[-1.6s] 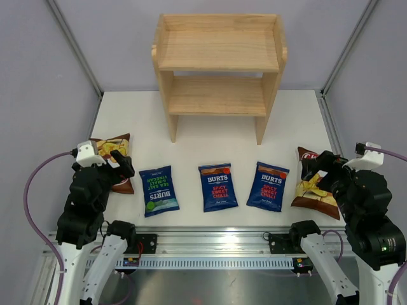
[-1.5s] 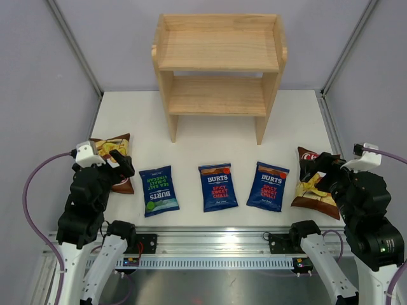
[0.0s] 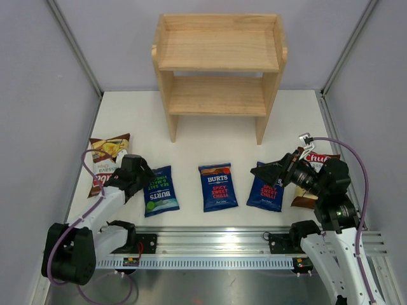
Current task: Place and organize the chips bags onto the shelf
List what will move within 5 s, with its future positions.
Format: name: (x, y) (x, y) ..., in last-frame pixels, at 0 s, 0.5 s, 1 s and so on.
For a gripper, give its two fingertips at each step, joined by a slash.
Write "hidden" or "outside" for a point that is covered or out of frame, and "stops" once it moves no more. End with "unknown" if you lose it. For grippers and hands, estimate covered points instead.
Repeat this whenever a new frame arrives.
blue and green Burts sea salt and vinegar bag: (159, 191) (163, 169) (166, 148) (173, 129) (191, 133) (195, 133) (202, 138) (210, 157) (205, 168) (202, 170) (198, 167)
robot's left gripper: (142, 183)/(153, 175) (147, 180)/(148, 180) (143, 147)/(143, 147) (166, 113)/(166, 113) (183, 120)/(183, 120) (184, 122)/(184, 122) (146, 104)/(147, 100) (198, 140)/(205, 163) (204, 168)/(204, 171) (191, 165)/(191, 167) (192, 160)/(192, 162)
robot's right gripper: (252, 169)/(261, 166) (251, 167)/(260, 163) (219, 173)/(224, 173) (186, 169)/(190, 161) (180, 169)/(188, 157) (190, 156)/(193, 152) (208, 156)/(209, 152) (226, 189)/(226, 184) (220, 194)/(220, 189) (221, 195)/(220, 180) (214, 184)/(211, 167)

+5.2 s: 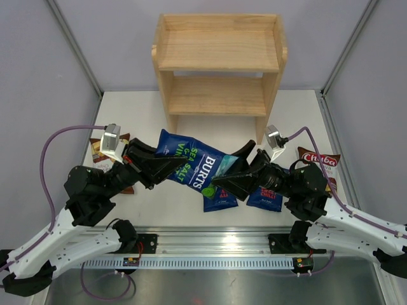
blue and green Burts sea salt and vinegar bag: (196, 163) (196, 162) (201, 151) (216, 115) (214, 62) (193, 47) (181, 38) (180, 39) (183, 40) (186, 42) (183, 44)
robot's left gripper: (187, 155)/(187, 157) (188, 153)/(188, 155) (170, 133)/(182, 143) (113, 146)/(138, 143) (115, 163)/(141, 162) (111, 165)/(136, 163) (110, 166)/(136, 163) (110, 166)/(136, 163) (110, 166)/(136, 163) (112, 166)/(138, 164) (115, 166)/(141, 164)
robot's right gripper: (213, 179)/(210, 163) (209, 164)/(209, 158) (214, 158)/(215, 157) (230, 123)/(231, 124) (221, 62)/(222, 66) (190, 45)/(193, 49) (182, 44)/(185, 48) (176, 36)/(187, 48) (179, 36)/(194, 47) (185, 43)/(204, 49) (185, 51)/(200, 53)

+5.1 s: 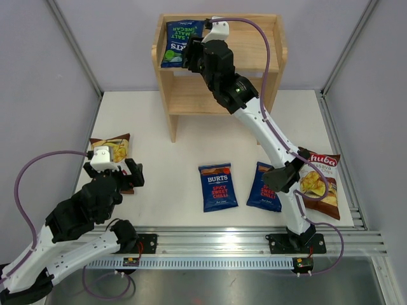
robot's left gripper: (114, 166)/(141, 164) (114, 166)/(140, 164) (115, 166)/(141, 164) (117, 166)/(143, 164) (162, 174)/(184, 174) (187, 176)/(207, 177) (186, 175)/(206, 175) (188, 178)/(208, 179) (193, 180)/(212, 181) (204, 179)/(209, 179) (206, 171)/(206, 171)
robot's right gripper: (183, 51)/(198, 52) (179, 48)/(194, 51) (180, 49)/(203, 51) (189, 50)/(216, 49) (242, 138)/(262, 133) (261, 181)/(276, 177) (269, 183)/(282, 181) (274, 181)/(289, 180) (269, 183)/(283, 181) (266, 184)/(281, 182) (261, 185)/(276, 183)

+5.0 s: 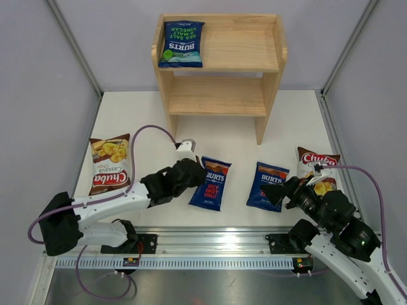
blue Burts spicy sweet chilli bag: (211, 184) (207, 165) (212, 141) (220, 135) (227, 125) (225, 116) (223, 113) (220, 116) (230, 88) (236, 41) (225, 39)
robot's left gripper: (206, 171)/(206, 171) (199, 154)/(199, 154) (198, 128)/(198, 128) (205, 122)/(205, 122) (208, 113)/(208, 113) (201, 108)/(201, 108) (202, 110)/(202, 110) (197, 112)/(197, 112) (132, 119)/(149, 111) (119, 160)/(142, 163) (129, 168)/(153, 173)
robot's right gripper: (261, 185)/(276, 183) (254, 183)/(267, 182) (250, 182)/(259, 179) (246, 181)/(253, 178) (231, 171)/(232, 166) (234, 164)/(232, 150) (232, 146)/(231, 137) (231, 138)/(230, 137) (238, 105)/(238, 105) (237, 52)/(239, 54) (225, 51)/(226, 53)

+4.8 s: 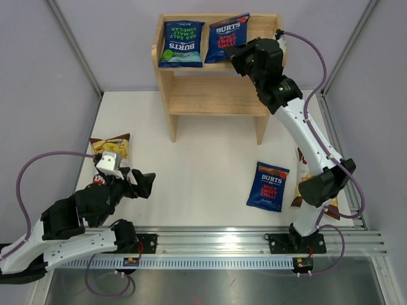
robot's left gripper: (130, 168)/(154, 173) (125, 169)/(148, 173) (125, 169)/(148, 173) (124, 169)/(146, 173) (124, 169)/(146, 173) (123, 170)/(145, 173) (123, 170)/(145, 173) (166, 170)/(188, 176) (243, 168)/(262, 174) (248, 165)/(267, 171) (253, 166)/(269, 170)
robot's right gripper: (227, 48)/(229, 51) (221, 48)/(222, 50) (217, 38)/(225, 54) (220, 41)/(234, 55) (230, 51)/(239, 58) (228, 52)/(234, 56) (229, 49)/(247, 59) (252, 81)/(276, 84) (292, 170)/(312, 165) (291, 189)/(307, 180) (289, 196)/(303, 186)

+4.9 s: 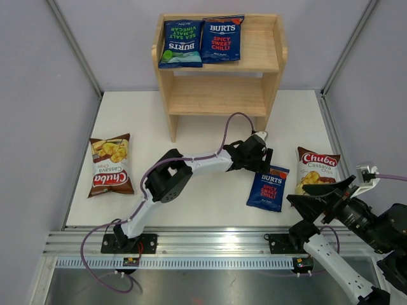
blue Burts spicy sweet chilli bag: (268, 187) (268, 188) (247, 194) (220, 176) (198, 150) (195, 129) (207, 133) (220, 141) (233, 160) (234, 179) (228, 175)
robot's left gripper: (252, 166)/(268, 170) (259, 167)/(261, 167) (238, 171)/(238, 171) (219, 156)/(219, 156) (193, 122)/(193, 122) (185, 102)/(185, 102) (199, 108)/(199, 108) (197, 112)/(197, 112) (186, 131)/(203, 150) (222, 173)/(226, 196) (220, 181)/(220, 181)
robot's right gripper: (289, 195)/(303, 185) (291, 199)/(304, 188) (284, 197)/(297, 188) (270, 188)/(283, 183) (244, 178)/(252, 173) (216, 171)/(218, 161) (202, 160)/(205, 146) (210, 160)/(210, 157) (243, 188)/(243, 184) (244, 203)/(244, 200) (250, 209)/(250, 194)

